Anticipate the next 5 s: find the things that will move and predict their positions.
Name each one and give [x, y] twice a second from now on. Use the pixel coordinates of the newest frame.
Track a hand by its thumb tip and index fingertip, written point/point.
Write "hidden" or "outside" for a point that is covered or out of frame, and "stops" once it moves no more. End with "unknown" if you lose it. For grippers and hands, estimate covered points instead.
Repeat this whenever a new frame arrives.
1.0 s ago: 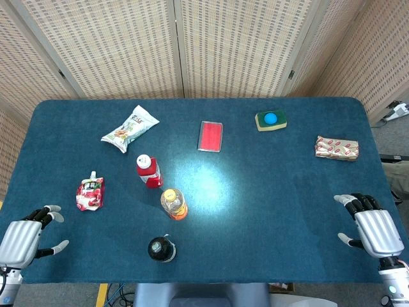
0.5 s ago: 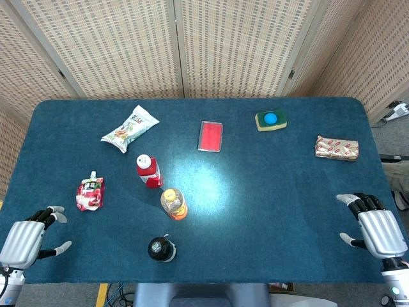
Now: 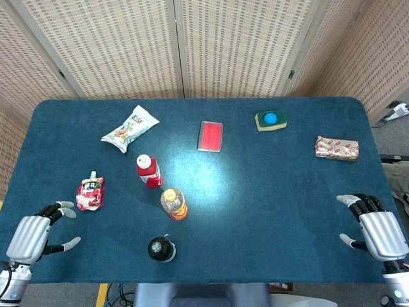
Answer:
orange drink bottle with yellow cap: [174, 204] [174, 204] [174, 204] [174, 204] [174, 204] [174, 204] [174, 204] [174, 204] [172, 205] [173, 204] [166, 203]
left robot hand: [80, 239]/[75, 216] [94, 225]/[90, 200] [114, 218]/[113, 183] [142, 221]/[146, 180] [157, 222]/[163, 181] [167, 222]/[172, 183] [171, 220]/[176, 184] [173, 217]/[178, 188] [174, 216]/[175, 191] [174, 215]/[176, 190] [166, 215]/[168, 190]
right robot hand: [341, 235]/[337, 198] [342, 236]/[340, 198] [345, 236]/[344, 198] [349, 235]/[349, 197] [351, 235]/[351, 197] stops

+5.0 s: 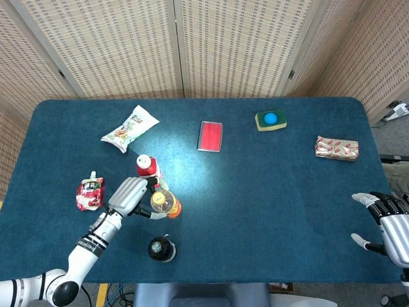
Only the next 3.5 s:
orange drink bottle with yellow cap: [166, 203] [163, 207] [157, 206] stops
left robot hand: [166, 215]/[168, 190] [162, 218]/[166, 193] [157, 216]/[158, 191] [156, 216]/[158, 191] [153, 213]/[156, 179] [143, 213]/[144, 167] [117, 216]/[114, 172] [87, 225]/[81, 185]

